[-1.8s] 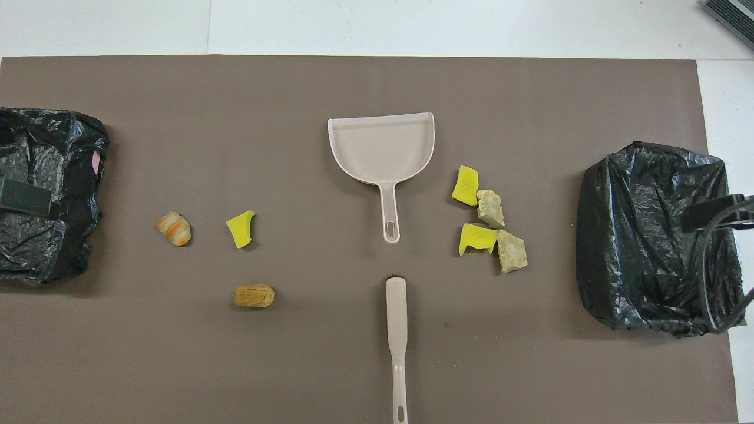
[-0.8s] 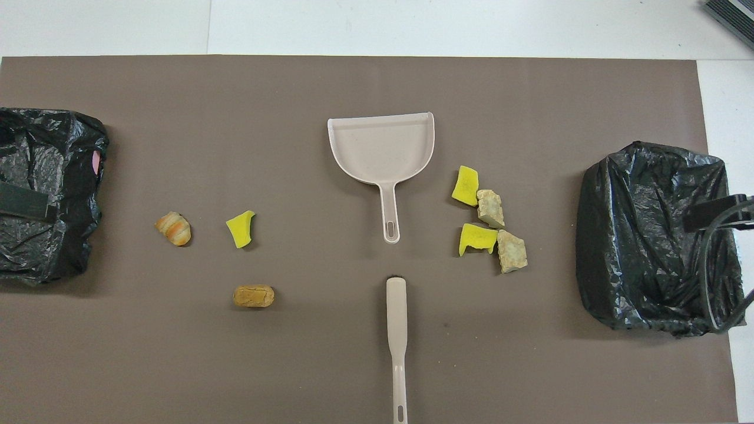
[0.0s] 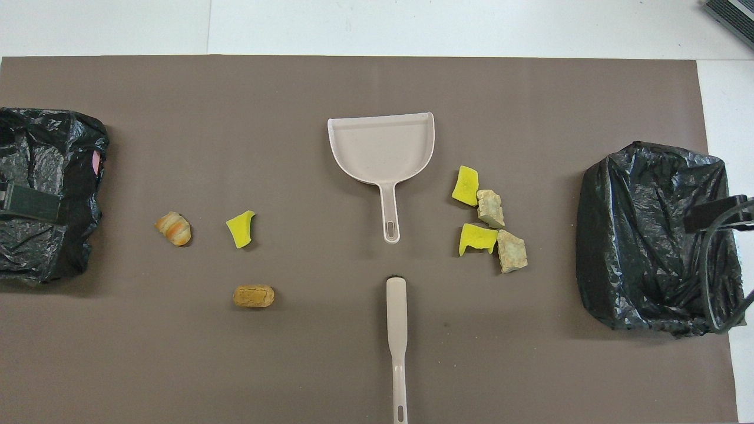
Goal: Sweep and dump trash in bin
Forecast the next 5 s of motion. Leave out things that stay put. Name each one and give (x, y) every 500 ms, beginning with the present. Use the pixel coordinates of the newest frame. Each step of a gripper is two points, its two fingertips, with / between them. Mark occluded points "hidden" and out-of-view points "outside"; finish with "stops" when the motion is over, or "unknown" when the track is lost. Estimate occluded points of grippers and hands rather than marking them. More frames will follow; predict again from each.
robot's left gripper: (57, 215)/outside (95, 232)/(24, 228) (192, 254)/(126, 245) (272, 273)/(212, 265) (307, 286)/(250, 279) (344, 312)/(288, 305) (373, 347)/(321, 340) (401, 380)/(352, 374) (413, 385)/(365, 381) (416, 386)/(371, 383) (412, 392)/(380, 389)
robot's right gripper: outside/(690, 224) outside/(691, 230) outside/(692, 230) (749, 240)/(683, 240) (672, 189)/(613, 188) (588, 174)/(541, 170) (515, 183)/(469, 177) (468, 204)/(424, 200) (441, 214)/(397, 210) (415, 219)/(371, 216) (407, 217)/(371, 215)

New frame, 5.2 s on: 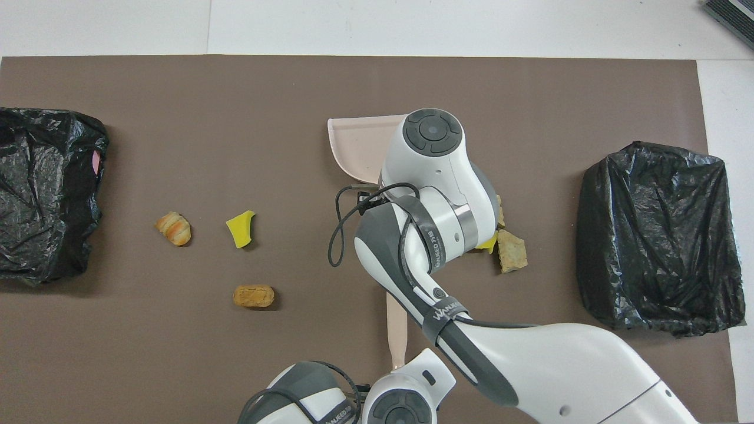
beige dustpan: (383, 160) (391, 160) (421, 148) (462, 130) (486, 173) (474, 196) (443, 223) (418, 246) (399, 250) (373, 260) (366, 258)
beige hand brush: (397, 350) (397, 350) (396, 350) (389, 348) (323, 302) (267, 271) (190, 250) (133, 240) (151, 247) (218, 258) (233, 261)
small striped croissant: (174, 228) (174, 228) (174, 228) (174, 228) (174, 228) (174, 228) (174, 228) (174, 228) (188, 231) (244, 248) (259, 253)
yellow sponge wedge: (240, 228) (240, 228) (240, 228) (240, 228) (240, 228) (240, 228) (240, 228) (240, 228) (240, 228) (270, 240) (282, 244)
robot's left gripper: (413, 393)/(381, 390) (411, 396)/(386, 394) (406, 399)/(392, 397) (391, 396)/(378, 395) (328, 345)/(314, 345) (226, 296)/(211, 296) (147, 282)/(132, 284) (126, 279)/(112, 282) (158, 290)/(144, 291) (220, 298)/(207, 298) (250, 307)/(237, 306)
robot's right gripper: (403, 217)/(373, 216) (405, 214)/(390, 213) (432, 192)/(417, 188) (497, 196)/(481, 197) (557, 228)/(546, 238) (529, 237)/(525, 253) (512, 249)/(510, 265) (497, 254)/(494, 269) (462, 249)/(460, 265) (435, 264)/(433, 279) (429, 264)/(426, 278)

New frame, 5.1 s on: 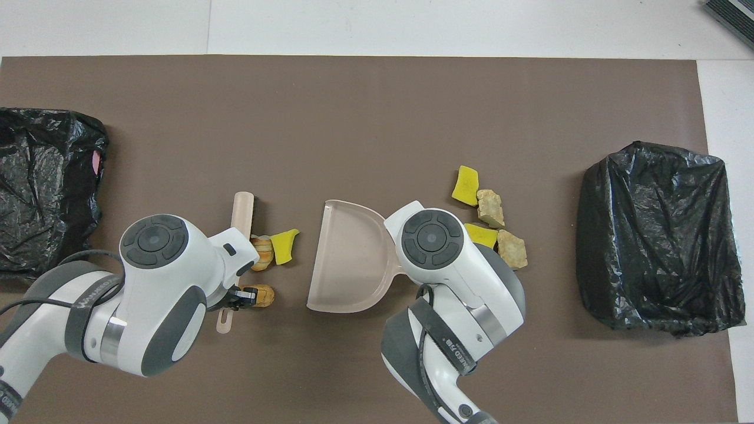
beige hand brush: (234, 261) (300, 284) (303, 285) (274, 296) (223, 318) (209, 326) (228, 317) (253, 304) (273, 296) (297, 281) (296, 279)
small striped croissant: (260, 253) (336, 283) (343, 288) (344, 287) (344, 287) (344, 287) (344, 287) (344, 287) (349, 287) (359, 286) (366, 280)
yellow sponge wedge: (284, 245) (372, 265) (363, 255) (363, 254) (363, 254) (363, 254) (363, 254) (363, 254) (363, 254) (363, 254) (370, 248)
brown bread roll: (253, 296) hidden hidden hidden (253, 296) (253, 296) (263, 293) (282, 289) (304, 287) (333, 282) (342, 274)
robot's left gripper: (259, 310)/(245, 309) (301, 327)/(288, 325) (316, 324)/(303, 323) (273, 343)/(259, 343) (228, 358)/(214, 361) (221, 370)/(207, 376) (246, 352)/(233, 357) (268, 345)/(255, 347) (284, 341)/(272, 343) (312, 323)/(300, 325) (313, 317)/(301, 319)

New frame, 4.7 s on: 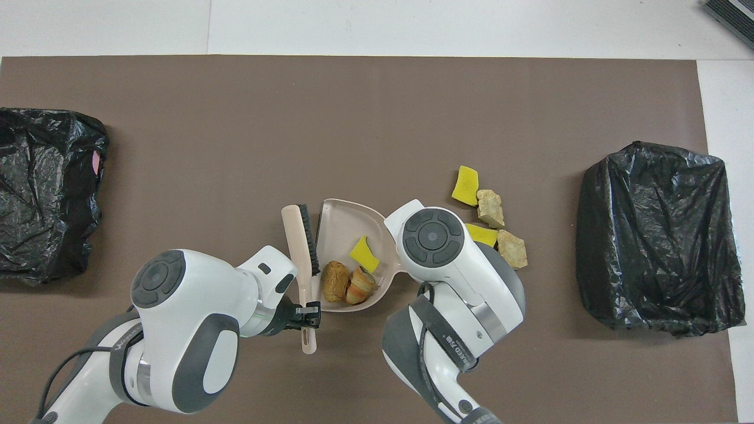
beige dustpan: (365, 258) (377, 246) (392, 234) (433, 212) (537, 200) (680, 213) (740, 237) (748, 253) (747, 255) (744, 230) (743, 218)
beige hand brush: (302, 277) (292, 281) (290, 292) (307, 324) (324, 361) (328, 382) stops
small striped croissant: (360, 286) (370, 276) (384, 265) (421, 245) (523, 233) (669, 247) (729, 269) (721, 285) (700, 295) stops
yellow sponge wedge: (363, 254) (374, 244) (391, 233) (433, 211) (539, 200) (685, 213) (741, 234) (748, 248) (747, 249) (742, 230) (698, 225)
brown bread roll: (336, 281) (346, 269) (360, 256) (394, 232) (493, 217) (639, 234) (699, 260) (688, 284) (666, 296) stops
robot's left gripper: (315, 320)/(303, 322) (308, 317)/(296, 319) (304, 350)/(290, 351) (330, 402)/(316, 403) outside outside outside outside (343, 371)/(296, 369) (283, 267)/(232, 265) (190, 207)/(128, 207)
robot's right gripper: (431, 260)/(428, 275) (434, 257)/(431, 272) (480, 236)/(476, 251) (564, 214)/(557, 229) (681, 207)/(674, 223) outside outside outside outside outside outside

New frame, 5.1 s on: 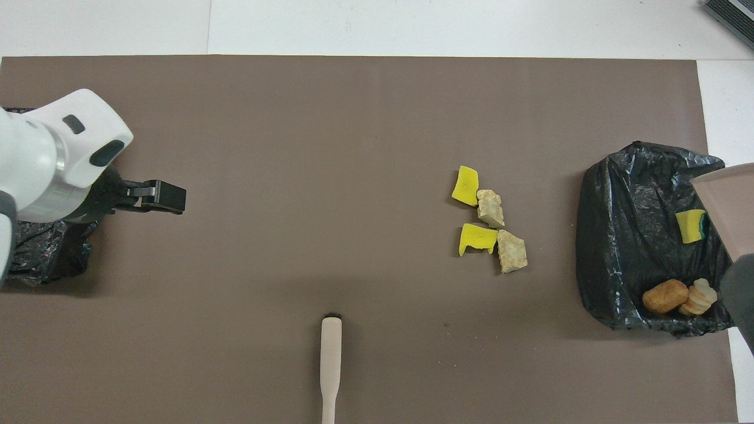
beige dustpan: (743, 217) (744, 218) (723, 238) (687, 230) (446, 186) (376, 163) (331, 171) (322, 172) stops
robot's left gripper: (176, 205)/(113, 205) (101, 204)/(29, 203) (81, 206)/(8, 205) (83, 207)/(10, 206) (83, 207)/(10, 206) (82, 207)/(9, 206) (83, 207)/(10, 206) (85, 207)/(12, 206) (86, 207)/(13, 206) (86, 207)/(13, 206) (119, 204)/(48, 198)
robot's right gripper: outside outside outside (651, 264)/(635, 280) (493, 258)/(475, 266) (383, 227)/(366, 227) (334, 230)/(318, 229) (324, 228)/(307, 227) (349, 237)/(302, 235) (405, 271)/(349, 271) (383, 396)/(328, 394)

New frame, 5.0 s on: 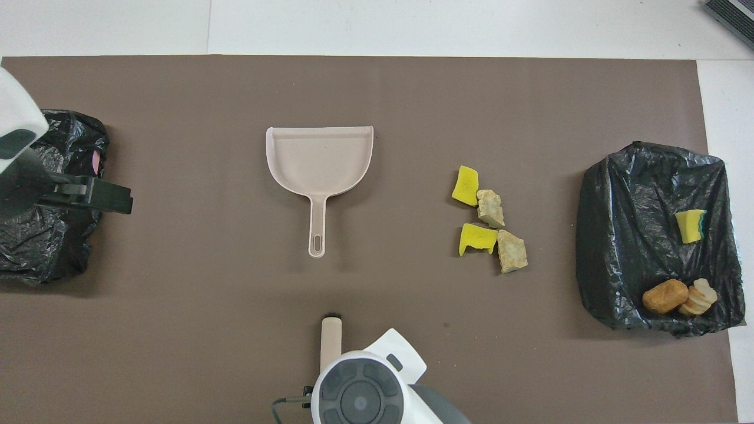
beige dustpan: (319, 172) (319, 172) (319, 172) (319, 172) (319, 172) (319, 172) (319, 172) (326, 169) (334, 172) (344, 207) (345, 221)
beige hand brush: (330, 386) (330, 386) (330, 386) (330, 386) (337, 385) (409, 367) (459, 345) (527, 297) (525, 285) (496, 283) (491, 271)
notched yellow sponge piece: (477, 238) (477, 238) (477, 238) (477, 238) (477, 238) (477, 238) (477, 238) (477, 238) (473, 239) (441, 235) (424, 231)
square pale bread chunk: (511, 251) (511, 251) (511, 251) (511, 251) (511, 251) (511, 251) (511, 251) (511, 251) (504, 256) (472, 256) (459, 253)
robot's left gripper: (120, 204)/(49, 198) (233, 200)/(174, 193) (295, 214)/(244, 207) (321, 222)/(275, 215) (329, 219)/(284, 214) (335, 226)/(292, 220) (341, 238)/(304, 231) (313, 234)/(298, 229) (292, 230)/(280, 220) (275, 232)/(271, 217) (270, 249)/(268, 233)
robot's right gripper: (382, 397)/(328, 395) outside/(312, 420) outside outside outside (423, 423)/(407, 422) (522, 352)/(506, 352) (564, 318)/(550, 320) (546, 317)/(533, 320) (512, 318)/(499, 320) (521, 296)/(508, 298)

